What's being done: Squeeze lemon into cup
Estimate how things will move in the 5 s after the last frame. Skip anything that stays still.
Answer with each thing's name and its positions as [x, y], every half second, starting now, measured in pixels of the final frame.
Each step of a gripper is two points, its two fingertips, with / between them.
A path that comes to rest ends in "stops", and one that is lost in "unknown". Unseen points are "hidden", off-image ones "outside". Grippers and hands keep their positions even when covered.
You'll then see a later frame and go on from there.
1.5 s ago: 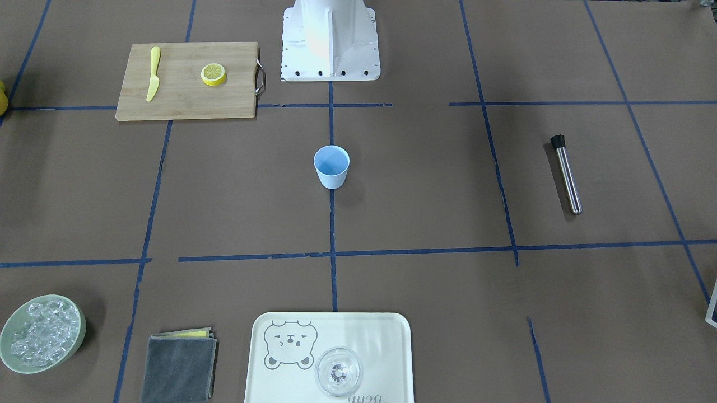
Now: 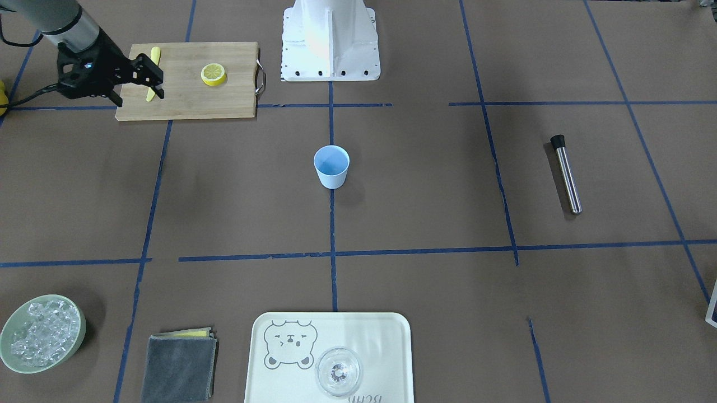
yellow lemon slice: [213, 73] [213, 73] [213, 73] [213, 73] [212, 73] [211, 72] [210, 72] [207, 70] [201, 66] [198, 64] [235, 96]
robot's right gripper: [161, 98]/[122, 106] [211, 78]/[176, 85] [228, 74]/[194, 79] [229, 80]/[196, 84] [229, 77]/[196, 81] [229, 75]/[198, 78] [226, 77]/[199, 80] [223, 79]/[201, 81] [218, 73]/[198, 75] [212, 73]/[191, 75] [234, 95]/[213, 96]

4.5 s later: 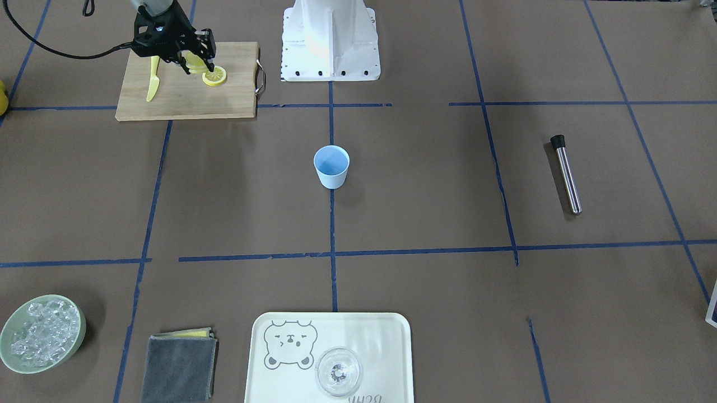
yellow lemon slice: [195, 62] [232, 93] [269, 124] [293, 134] [318, 144] [330, 155] [331, 167] stops
robot's left gripper: outside outside outside outside outside outside outside outside/[711, 109] [674, 156]/[636, 142] [625, 182]/[588, 175] [600, 194]/[565, 192]
robot's right gripper: [212, 72]/[191, 74] [231, 92]/[210, 93] [288, 134]/[265, 134] [331, 154]/[307, 153] [342, 156]/[319, 156] [344, 158]/[318, 157] [346, 158]/[313, 157] [299, 162]/[260, 160] [183, 166]/[141, 168] [96, 164]/[52, 171] [86, 161]/[41, 169]

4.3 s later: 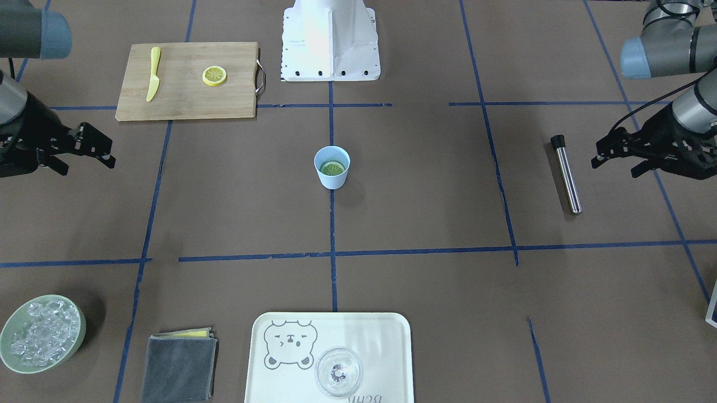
steel muddler with black tip: [566, 174] [566, 174] [566, 174] [566, 174] [566, 174] [566, 174] [566, 174] [566, 174] [558, 169] [543, 161] [509, 150]
robot's left gripper: [632, 174]/[595, 164] [613, 192]/[577, 189] [591, 199]/[556, 198] [592, 201]/[560, 199] [591, 202]/[562, 199] [591, 202]/[562, 200] [589, 203]/[562, 201] [584, 203]/[564, 202] [575, 201]/[560, 200] [563, 195]/[552, 193] [514, 181]/[502, 176]
robot's right gripper: [116, 166]/[72, 172] [87, 162]/[42, 169] stops

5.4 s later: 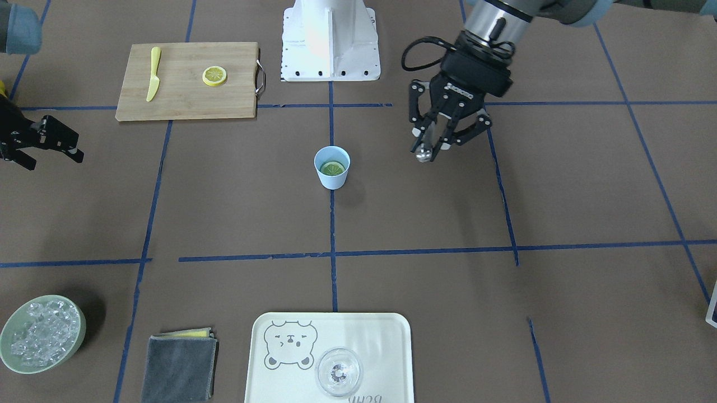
steel muddler with black tip: [429, 132] [391, 132] [352, 131] [331, 136] [329, 147] [326, 157] [324, 158] [322, 155] [316, 135] [385, 160] [462, 179]
robot's left gripper: [426, 159]/[411, 152] [360, 134]/[344, 126] [339, 127]/[324, 120] [334, 136]/[319, 130] [325, 149]/[311, 144] [321, 160]/[307, 155] [321, 161]/[308, 156] [319, 155]/[306, 150] [312, 127]/[297, 120] [362, 179]/[347, 172] [465, 209]/[450, 204]
robot's right gripper: [80, 159]/[36, 166] [74, 159]/[30, 165] [67, 160]/[22, 165] stops

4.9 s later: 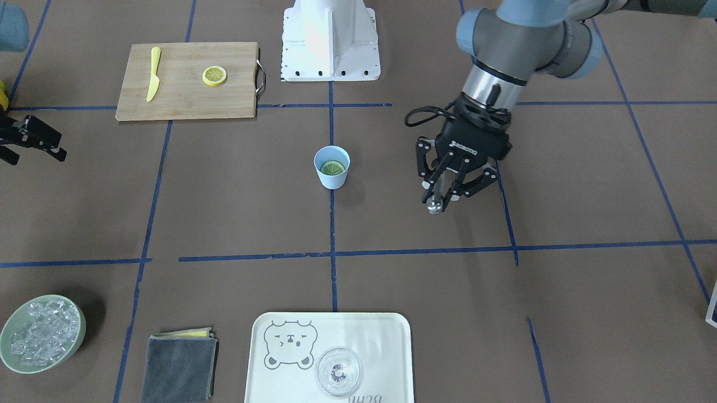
steel muddler with black tip: [443, 182] [523, 168] [569, 173] [579, 184] [575, 186] [573, 186] stops
robot's left gripper: [438, 209]/[424, 203] [543, 197]/[530, 196] [580, 203]/[568, 203] [596, 215]/[585, 214] [587, 214]/[576, 214] [581, 211]/[570, 211] [581, 211]/[568, 211] [592, 210]/[559, 209] [606, 203]/[568, 198] outside/[671, 201] outside
robot's right gripper: [63, 158]/[19, 161] [62, 155]/[17, 158] [61, 154]/[17, 157] [61, 153]/[17, 157] [62, 153]/[17, 156] [61, 152]/[17, 155] [61, 152]/[17, 155] [61, 152]/[17, 155] [37, 160]/outside outside outside

